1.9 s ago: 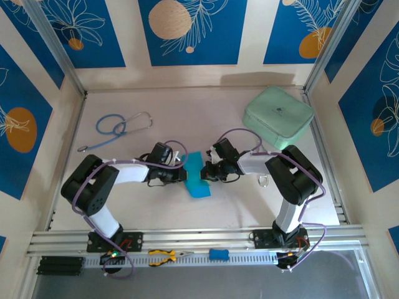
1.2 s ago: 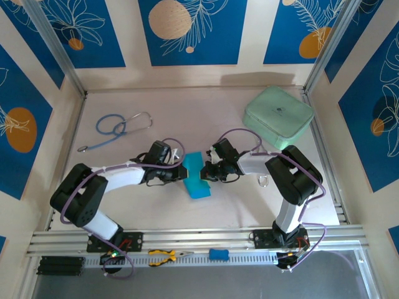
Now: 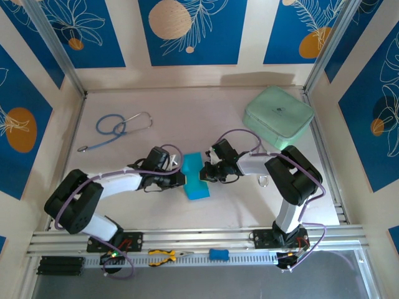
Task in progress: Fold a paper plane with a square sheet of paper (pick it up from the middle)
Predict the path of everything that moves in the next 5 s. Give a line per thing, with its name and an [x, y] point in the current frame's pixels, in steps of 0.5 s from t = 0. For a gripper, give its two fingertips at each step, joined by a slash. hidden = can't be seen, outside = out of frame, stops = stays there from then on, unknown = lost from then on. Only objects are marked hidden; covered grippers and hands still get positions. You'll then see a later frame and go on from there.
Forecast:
robot's left gripper: [186, 183]/[186, 183] [188, 190]/[189, 190] [185, 191]/[186, 191] [190, 193]/[190, 192] [186, 197]/[187, 197] [183, 195]/[184, 195] [188, 197]/[188, 197] [182, 200]/[182, 200] [190, 196]/[191, 196] [186, 203]/[187, 203] [193, 174]/[193, 174]

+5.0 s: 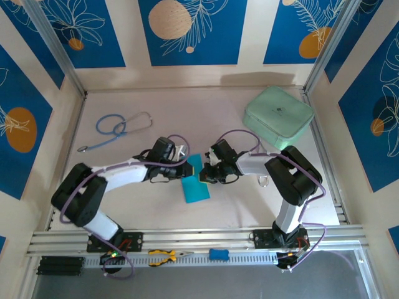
robot's left gripper: [193, 173]/[193, 173] [190, 171]/[191, 170] [189, 172]/[190, 172] [188, 174]/[189, 174] [186, 170]/[187, 170] [184, 170]/[185, 169] [185, 165]/[186, 165] [181, 163]/[182, 162] [177, 159]/[177, 158] [173, 151]/[174, 151] [185, 168]/[186, 168]

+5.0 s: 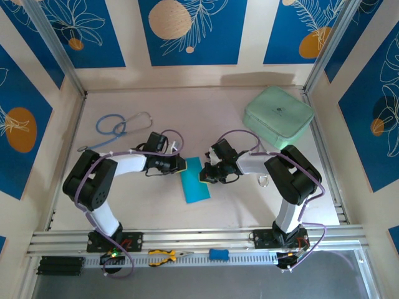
robot's left gripper: [185, 168]/[186, 168] [183, 169]/[184, 168] [181, 161]/[182, 161] [178, 157]/[179, 156] [172, 154]/[175, 152] [183, 165]/[185, 164] [183, 166]/[186, 165] [184, 166]/[186, 165] [185, 166]/[187, 165] [186, 165]/[189, 163] [181, 158]/[187, 156]
robot's right gripper: [201, 181]/[201, 181] [201, 181]/[201, 181] [201, 181]/[201, 181] [201, 181]/[201, 181] [199, 178]/[204, 179] [213, 181]/[220, 182] [210, 192]/[216, 194] [203, 190]/[209, 193] [200, 185]/[205, 188] [201, 184]/[203, 186] [205, 183]/[206, 183]

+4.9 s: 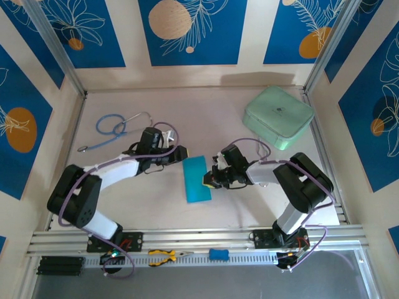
robot's left gripper: [183, 157]/[188, 155] [180, 162]/[186, 161] [184, 167]/[190, 168] [194, 188]/[204, 196] [201, 191]/[212, 203] [201, 188]/[210, 198] [205, 192]/[207, 194] [207, 190]/[208, 190] stops
robot's right gripper: [203, 183]/[204, 183] [207, 182]/[209, 183] [207, 179]/[209, 181] [207, 180]/[208, 180] [207, 180]/[208, 180] [207, 180]/[208, 180] [207, 179]/[209, 181] [218, 170]/[224, 174] [218, 186]/[219, 186] [214, 188]/[215, 189] [213, 188]/[214, 188]

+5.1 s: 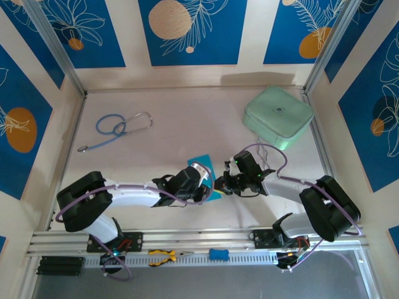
robot's left gripper: [208, 190]/[209, 190] [208, 188]/[208, 188] [205, 188]/[205, 188] [202, 186]/[202, 186] [198, 184]/[199, 184] stops
robot's right gripper: [214, 188]/[214, 188] [215, 190]/[215, 190] [215, 189]/[215, 189] [215, 189]/[215, 190] [215, 189]/[215, 189] [215, 190]/[215, 190] [215, 190]/[215, 190] [215, 190]/[215, 190] [215, 190]/[215, 190] [214, 187]/[215, 187] [205, 180]/[205, 180]

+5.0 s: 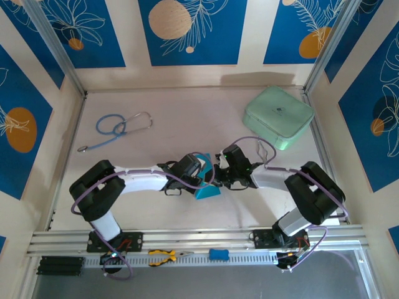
robot's left gripper: [196, 183]/[196, 183] [196, 183]/[197, 184] [196, 183]/[197, 183] [196, 183]/[197, 183] [196, 183]/[197, 183] [196, 183]/[197, 183] [196, 183]/[197, 183] [196, 183]/[197, 183] [190, 180]/[197, 182] [206, 183]/[206, 183] [207, 189]/[208, 189]
robot's right gripper: [205, 180]/[205, 180] [202, 179]/[203, 180] [204, 183]/[205, 183] [206, 175]/[207, 175] [209, 178]/[209, 178] [210, 174]/[211, 174] [214, 172]/[214, 172] [207, 179]/[208, 179] stops

